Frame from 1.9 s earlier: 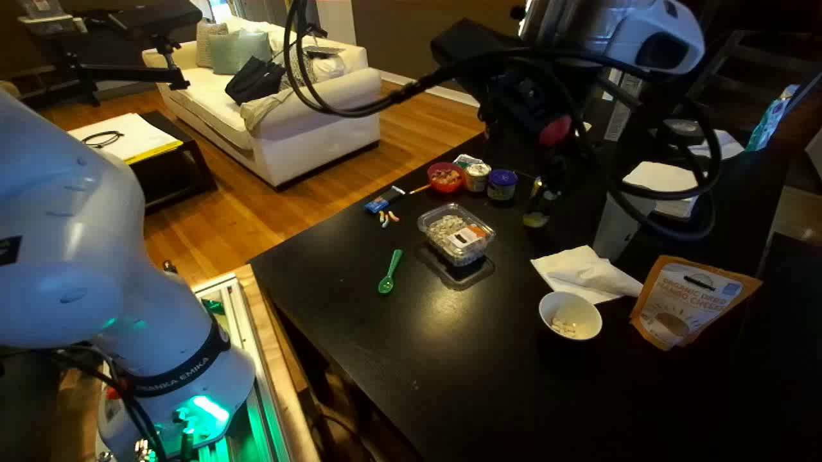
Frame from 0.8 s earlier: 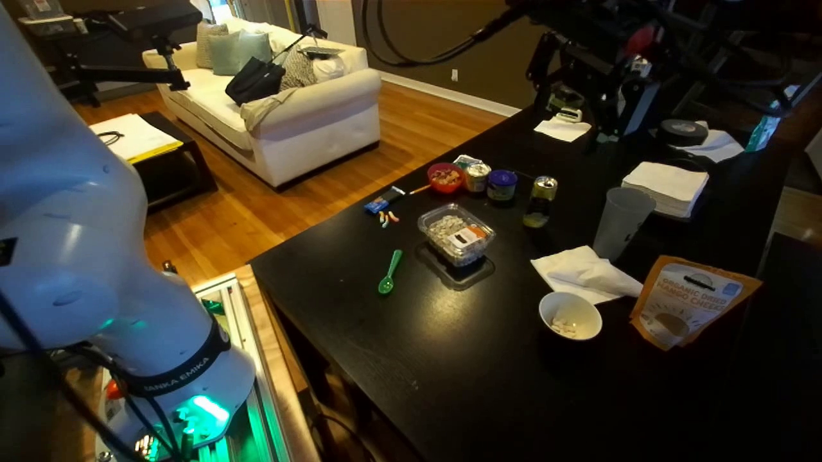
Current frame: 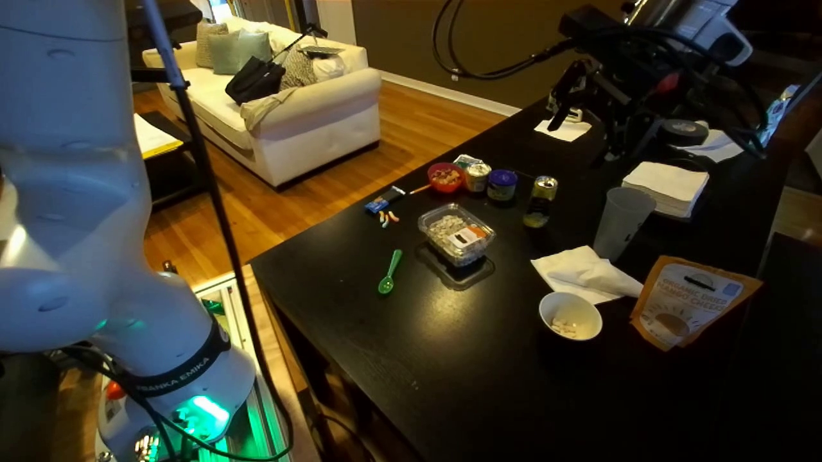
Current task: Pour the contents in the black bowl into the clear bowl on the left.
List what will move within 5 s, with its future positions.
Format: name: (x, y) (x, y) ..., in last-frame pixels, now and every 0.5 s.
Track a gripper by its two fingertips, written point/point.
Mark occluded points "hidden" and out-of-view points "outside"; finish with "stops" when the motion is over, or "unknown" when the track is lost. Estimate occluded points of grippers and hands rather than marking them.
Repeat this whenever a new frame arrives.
black bowl with white interior: (570, 320) (570, 320) (570, 320) (570, 320) (570, 320) (570, 320) (570, 320) (570, 320) (561, 323) (538, 331) (516, 339)
gripper: (593, 169)/(555, 134) (596, 167)/(558, 132) (645, 205)/(615, 168) (659, 279)/(641, 239) (612, 325)/(606, 289) (603, 324)/(597, 289) (566, 316)/(562, 284) (557, 311)/(549, 285) (564, 311)/(559, 301) (568, 315)/(566, 312) (514, 336)/(511, 333)

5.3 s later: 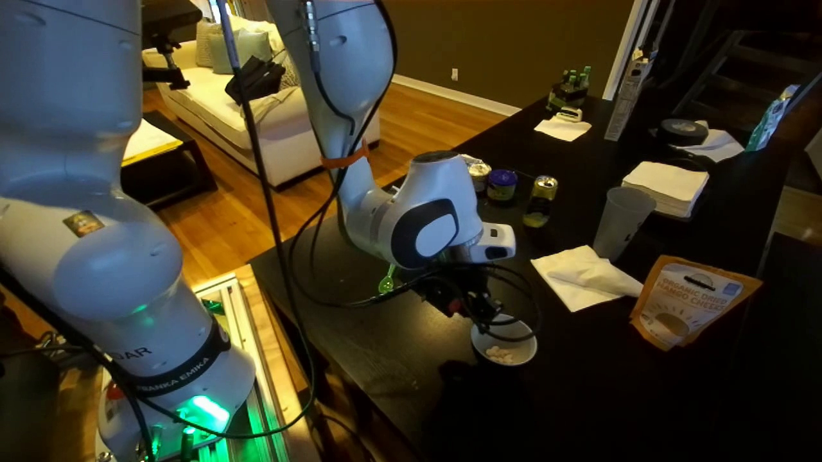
black bowl with white interior: (503, 344) (491, 327) (465, 288) (440, 249) (428, 229) (426, 215) (424, 202) (430, 197) (440, 196) (454, 208) (456, 212)
gripper: (484, 330)/(482, 328) (477, 321)/(474, 319) (443, 285)/(440, 285) (419, 246)/(416, 247) (408, 228)/(405, 228) (406, 215)/(403, 215) (403, 202)/(400, 203) (408, 192)/(405, 192) (420, 196)/(417, 196) (437, 210)/(434, 210) (452, 217)/(433, 220)

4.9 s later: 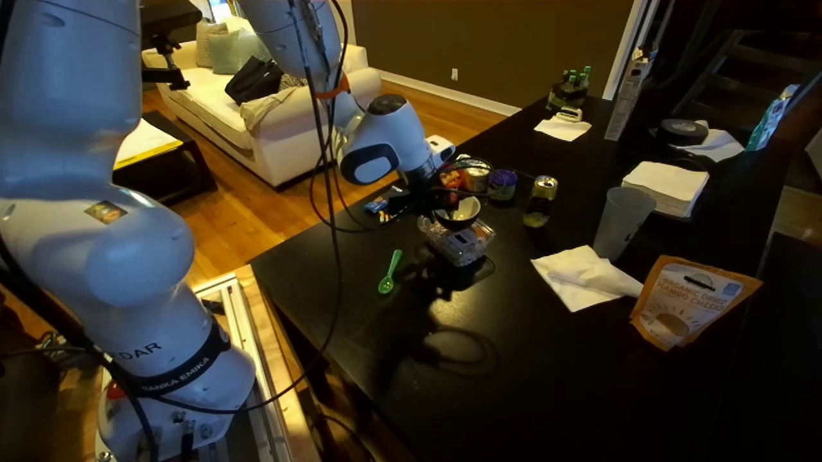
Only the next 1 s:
gripper: (451, 218)/(434, 220) (451, 203)/(419, 211) (426, 198)/(393, 204)

